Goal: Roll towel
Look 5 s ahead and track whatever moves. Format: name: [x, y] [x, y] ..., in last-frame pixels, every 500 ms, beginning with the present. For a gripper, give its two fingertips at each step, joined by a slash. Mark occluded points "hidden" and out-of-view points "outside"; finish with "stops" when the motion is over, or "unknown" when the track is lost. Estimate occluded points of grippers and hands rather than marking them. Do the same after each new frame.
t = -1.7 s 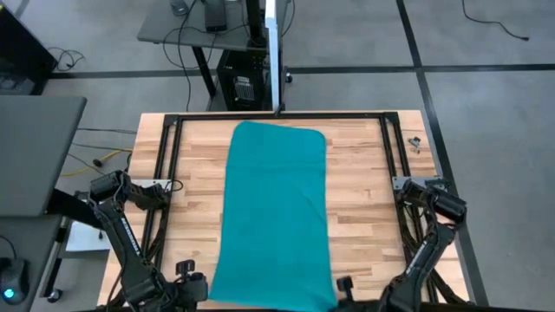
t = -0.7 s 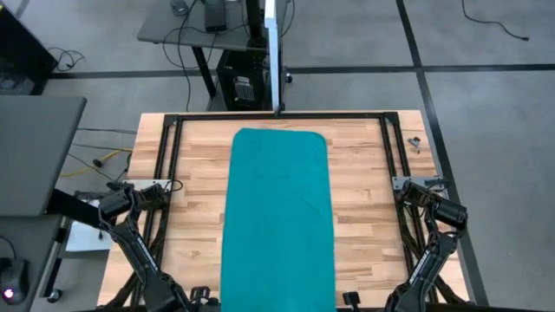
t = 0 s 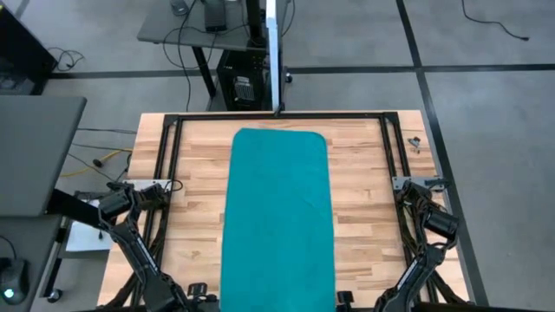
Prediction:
teal towel: [278, 227] [278, 227] [278, 227] [278, 227] [278, 227] [278, 227] [278, 226] [277, 219] [280, 214] stops
robot's left gripper: outside outside outside [227, 283]/[228, 292] [250, 235]/[254, 241] [247, 182]/[251, 186] [242, 171]/[246, 175] [235, 153]/[240, 156] [229, 138]/[233, 141] [235, 122]/[238, 127] [224, 213]/[222, 224]
robot's right gripper: outside outside outside [322, 287]/[326, 276] [310, 242]/[315, 233] [306, 187]/[313, 183] [304, 180]/[312, 177] [311, 163]/[318, 161] [313, 151]/[320, 148] [308, 169]/[312, 162] [321, 253]/[320, 241]

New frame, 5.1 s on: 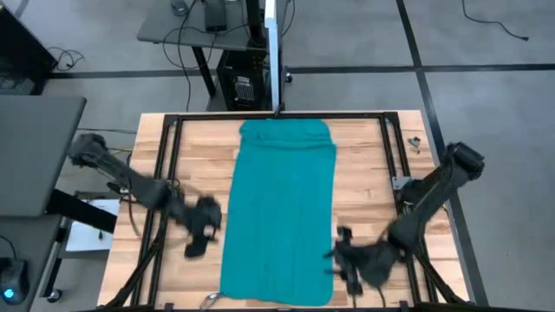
teal towel: [280, 214] [280, 214] [280, 214] [280, 214] [280, 214] [280, 214] [280, 214] [280, 214] [283, 215] [285, 219] [283, 228]
robot's left gripper: [221, 230]/[219, 241] [220, 289]/[219, 301] [227, 288]/[227, 299] [229, 287]/[230, 296] [230, 287]/[230, 296] [230, 287]/[230, 295] [230, 287]/[230, 295] [231, 286]/[230, 295] [230, 291]/[230, 291] [227, 302]/[227, 302] outside
robot's right gripper: [323, 270]/[322, 257] [320, 305]/[319, 291] [319, 304]/[318, 291] [320, 310]/[318, 298] [321, 308]/[319, 295] outside/[320, 302] [321, 307]/[320, 298] [329, 301]/[328, 299] [331, 308]/[331, 308] [348, 307]/[348, 307] outside

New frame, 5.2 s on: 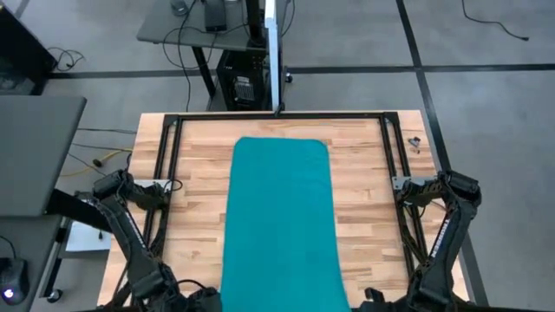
teal towel: [282, 232] [281, 215] [281, 198] [281, 193] [282, 186] stops
robot's left gripper: outside [224, 250]/[224, 251] [223, 182]/[223, 182] [230, 159]/[230, 159] [228, 142]/[228, 142] [226, 138]/[226, 138] [226, 138]/[226, 138] [220, 131]/[223, 135] [239, 132]/[243, 137] [260, 142]/[264, 145] [260, 144]/[263, 147]
robot's right gripper: outside [351, 247]/[351, 247] [339, 187]/[339, 187] [337, 160]/[337, 160] [339, 139]/[339, 139] [339, 143]/[339, 143] [340, 136]/[340, 136] [336, 130]/[339, 126] [333, 130]/[341, 124] [328, 142]/[335, 135] [324, 147]/[331, 140]

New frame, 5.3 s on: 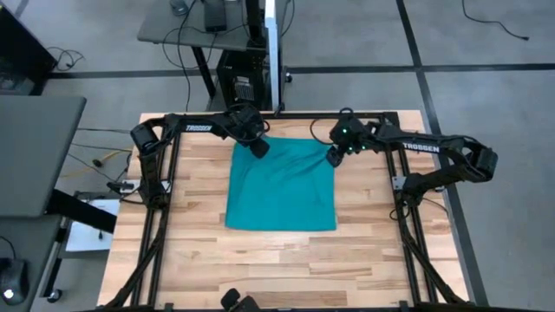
robot's left gripper: [261, 145]/[262, 145] [248, 134]/[248, 134] [235, 133]/[235, 133] [232, 142]/[234, 145] [240, 175]/[242, 179] [221, 189]/[224, 193] [231, 174]/[234, 177] [236, 161]/[239, 164] [229, 153]/[233, 156] [243, 176]/[246, 179] [246, 204]/[248, 207]
robot's right gripper: [327, 152]/[334, 144] [328, 152]/[335, 145] [327, 152]/[334, 144] [324, 156]/[330, 148] [313, 172]/[318, 164] [317, 174]/[322, 166] [306, 164]/[310, 155] [311, 164]/[315, 155] [310, 159]/[314, 150] [310, 150]/[315, 143] [312, 154]/[317, 147]

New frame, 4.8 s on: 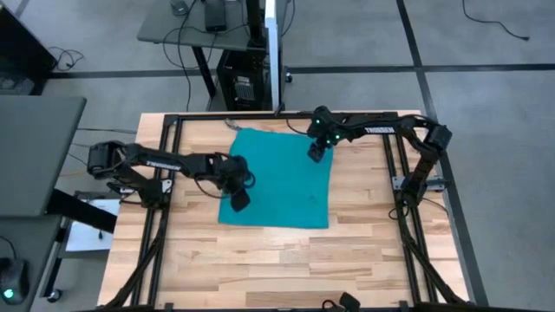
teal towel: [277, 179] [280, 182] [279, 183] [278, 184] [280, 186] [278, 188] [277, 189] [277, 190] [279, 190] [279, 193] [277, 196]
robot's left gripper: [246, 194]/[248, 198] [246, 212]/[248, 216] [247, 181]/[249, 184] [246, 164]/[248, 167] [244, 159]/[247, 162] [239, 170]/[241, 173] [240, 201]/[244, 204] [232, 219]/[236, 222] [226, 212]/[229, 216] [224, 193]/[226, 197] [225, 175]/[227, 179]
robot's right gripper: [310, 151]/[315, 144] [315, 147]/[321, 140] [314, 179]/[318, 173] [313, 216]/[320, 209] [316, 238]/[324, 231] [310, 209]/[316, 201] [310, 152]/[315, 144] [318, 159]/[323, 152] [331, 164]/[336, 157] [333, 191]/[338, 184] [332, 207]/[336, 199]

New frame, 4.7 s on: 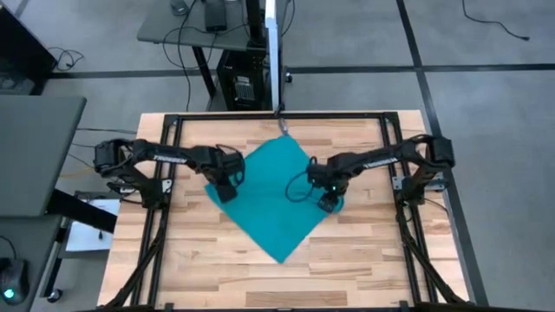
teal towel: [277, 195] [277, 196] [277, 197] [278, 201] [279, 209] [278, 212] [277, 213] [274, 215] stops
robot's left gripper: [224, 182]/[226, 186] [236, 175]/[239, 179] [262, 211]/[265, 213] [268, 236]/[272, 238] [263, 249]/[267, 252] [219, 211]/[222, 214] [208, 208]/[211, 211] [205, 191]/[208, 194] [216, 182]/[219, 184] [232, 208]/[236, 210] [231, 226]/[235, 228]
robot's right gripper: [330, 204]/[335, 196] [320, 192]/[324, 185] [291, 161]/[294, 155] [295, 157]/[299, 152] [304, 143]/[309, 139] [318, 182]/[322, 176] [335, 216]/[342, 211] [330, 241]/[338, 237] [315, 235]/[322, 230] [300, 176]/[305, 171] [305, 168]/[310, 163]

